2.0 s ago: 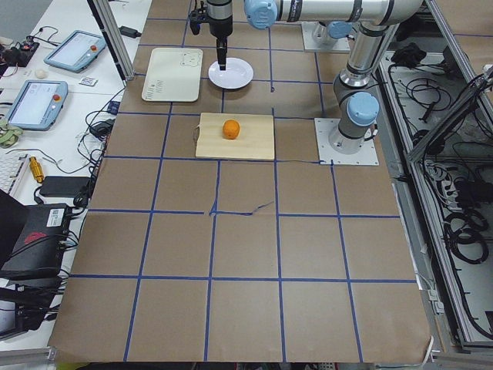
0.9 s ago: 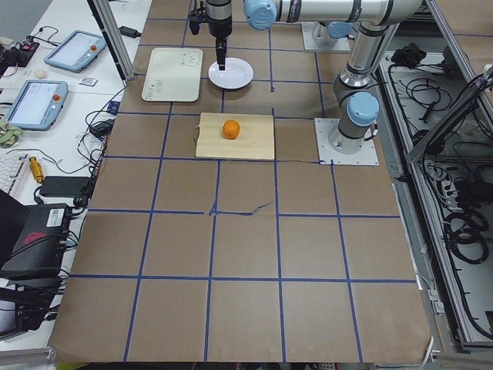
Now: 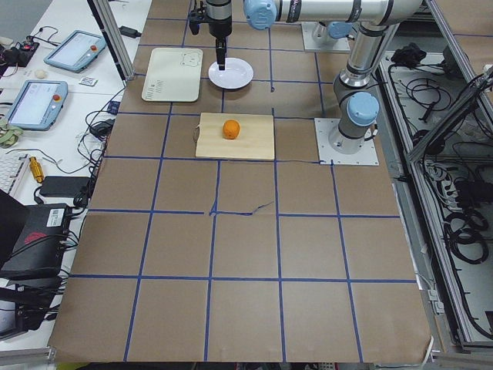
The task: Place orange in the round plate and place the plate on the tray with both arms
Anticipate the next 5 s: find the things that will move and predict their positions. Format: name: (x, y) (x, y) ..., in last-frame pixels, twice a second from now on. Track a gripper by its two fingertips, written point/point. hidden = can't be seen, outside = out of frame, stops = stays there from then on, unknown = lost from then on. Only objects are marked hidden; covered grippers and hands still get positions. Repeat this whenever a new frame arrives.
orange: (231, 129) (231, 129) (231, 129) (231, 129) (231, 129) (231, 129) (230, 129) (228, 127) (221, 109) (214, 86) (214, 67)
right gripper: (222, 70)/(222, 64) (223, 79)/(223, 72) (224, 88)/(223, 81) (225, 97)/(224, 89) (227, 112)/(227, 104) (228, 128)/(229, 118) (228, 135)/(230, 125) (227, 136)/(228, 124) (222, 117)/(222, 106) (216, 94)/(214, 84) (217, 74)/(214, 65)

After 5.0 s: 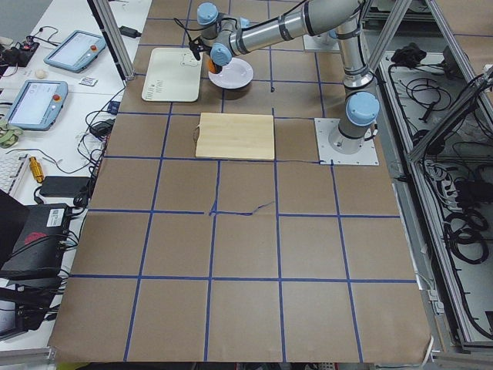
orange: (215, 66) (222, 69) (228, 71) (228, 72) (228, 72) (228, 72) (228, 72) (227, 72) (224, 72) (218, 70) (212, 69)
white round plate: (230, 73) (230, 73) (230, 73) (230, 73) (230, 73) (230, 73) (230, 73) (230, 73) (228, 72) (223, 71) (218, 70)
right gripper: (218, 72)/(215, 63) (225, 71)/(222, 63) (228, 72)/(225, 64) (219, 79)/(219, 68) (217, 80)/(217, 70) (216, 82)/(216, 72) (215, 83)/(215, 73) (217, 84)/(217, 74) (219, 83)/(219, 73) (221, 79)/(222, 69) (224, 74)/(225, 65)

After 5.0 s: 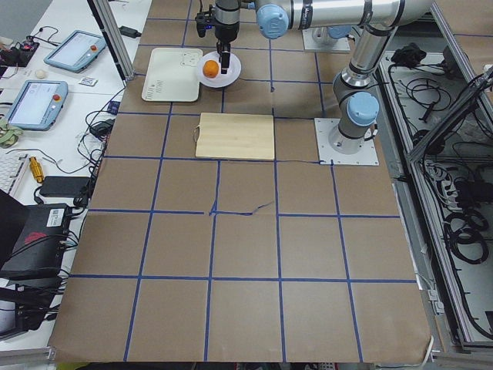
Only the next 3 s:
orange: (211, 69) (193, 67) (179, 70) (164, 73) stops
white round plate: (218, 69) (203, 67) (188, 70) (173, 72) stops
left gripper: (220, 59)/(223, 56) (206, 60)/(209, 55) (192, 61)/(196, 55) (178, 62)/(183, 56) (175, 40)/(182, 35) outside outside

